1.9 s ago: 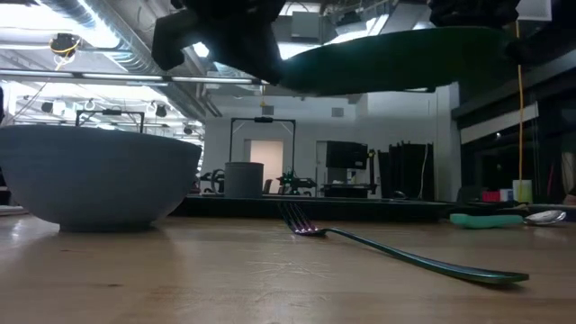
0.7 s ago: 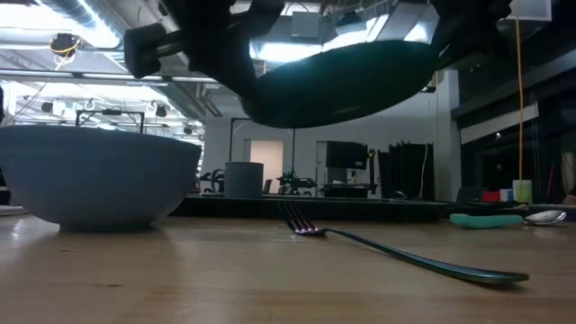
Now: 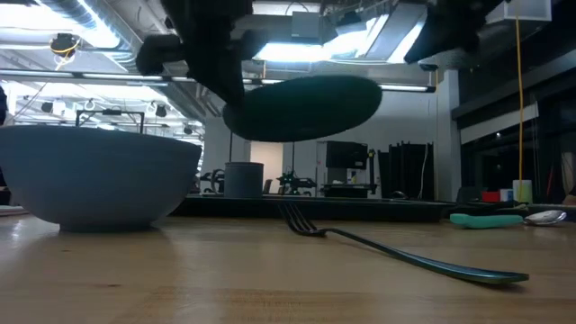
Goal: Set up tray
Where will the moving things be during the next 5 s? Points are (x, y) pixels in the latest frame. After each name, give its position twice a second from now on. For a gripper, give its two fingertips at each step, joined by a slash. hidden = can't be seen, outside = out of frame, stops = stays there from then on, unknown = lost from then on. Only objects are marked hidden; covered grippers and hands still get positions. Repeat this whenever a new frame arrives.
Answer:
dark green plate: (302, 109) (277, 147) (277, 166) (254, 174) (248, 180) (243, 187) (239, 192) stops
robot's left gripper: (241, 105)/(241, 105) (226, 141)/(226, 142) (220, 155)/(219, 155) (199, 161)/(199, 161) (189, 164)/(188, 164) (191, 163)/(187, 164) (195, 151)/(190, 151) (189, 127)/(183, 127) (179, 125)/(169, 124) (169, 144)/(159, 142) (158, 162)/(146, 161)
robot's right gripper: (403, 62)/(403, 62) (388, 91)/(389, 91) stops

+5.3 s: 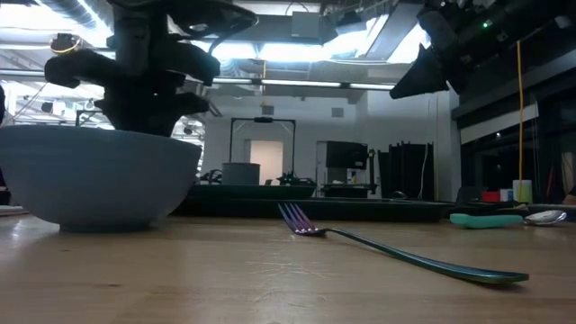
light blue bowl: (97, 176) (65, 176) (90, 124) (178, 125) (221, 136) (233, 150) (238, 165) (240, 172) stops
robot's left gripper: (157, 164)/(146, 164) (146, 157)/(145, 157) (154, 113)/(154, 113) (185, 118)/(185, 117) (209, 126)/(210, 126) (218, 150)/(218, 150) (216, 162)/(216, 162) (221, 161)/(221, 161) stops

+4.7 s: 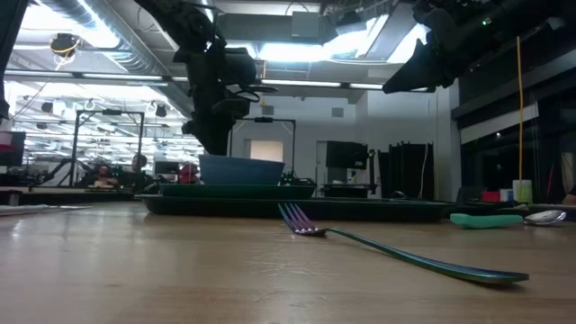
robot's left gripper: (219, 161)/(222, 160) (216, 161)/(221, 160) (216, 122)/(220, 119) (219, 72)/(220, 71) (204, 79)/(204, 78) (205, 79)/(205, 78) (206, 76)/(206, 75) (209, 60)/(209, 59) stops
robot's right gripper: (380, 90)/(381, 90) (380, 90)/(380, 90) (380, 90)/(380, 90) (380, 90)/(380, 90) (380, 90)/(380, 90) (380, 90)/(380, 90) (380, 65)/(380, 66) (417, 81)/(417, 82) (460, 95)/(460, 97) (500, 142)/(496, 138) (502, 160)/(501, 157)

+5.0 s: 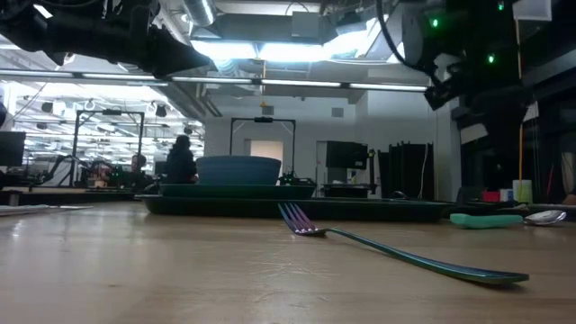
robot's right gripper: (502, 160)/(501, 157) (520, 190)/(517, 184) (524, 206)/(520, 199) (527, 206)/(521, 200) (527, 206)/(521, 200) (526, 208)/(516, 196) (526, 209)/(513, 194) (521, 208)/(510, 191) (511, 210)/(503, 194) (524, 224)/(512, 202) (510, 221)/(498, 200)

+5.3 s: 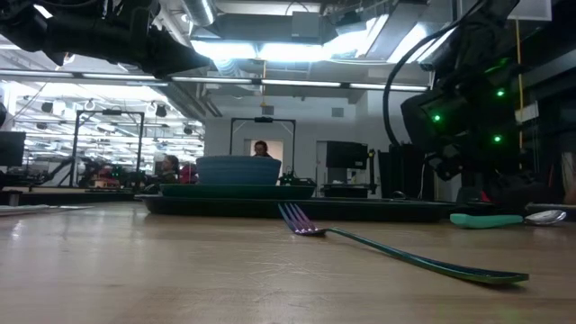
black cloth napkin: (488, 212) (488, 211) (490, 205) (486, 190) (470, 166) (446, 137) (421, 108) (398, 110) (360, 129) (342, 149) (347, 164)
robot's right gripper: (514, 225)/(501, 203) (512, 221)/(510, 215) (531, 215)/(531, 215) (522, 187)/(523, 186) (495, 133)/(495, 132) (459, 89)/(460, 89) (441, 60)/(441, 60) (413, 62)/(413, 62) (379, 88)/(379, 88) (366, 124)/(366, 124) (362, 136)/(362, 136)

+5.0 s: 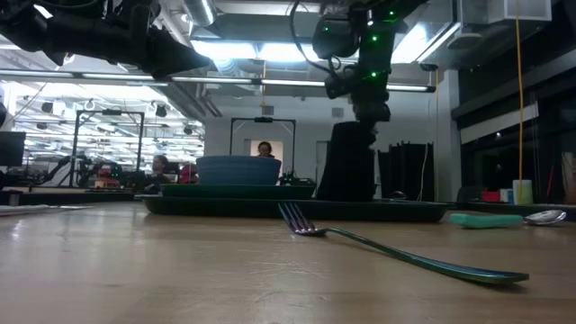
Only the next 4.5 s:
black cloth napkin: (347, 164) (355, 170) (362, 177) (362, 182) (359, 184) (358, 184) (358, 192) (358, 198) stops
robot's right gripper: (362, 136)/(362, 136) (381, 143)/(381, 142) (387, 156)/(387, 156) (385, 176)/(385, 176) (383, 179)/(383, 179) (382, 179)/(382, 179) (382, 179)/(382, 179) (387, 178)/(386, 179) (377, 126)/(377, 126) (389, 124)/(389, 124)

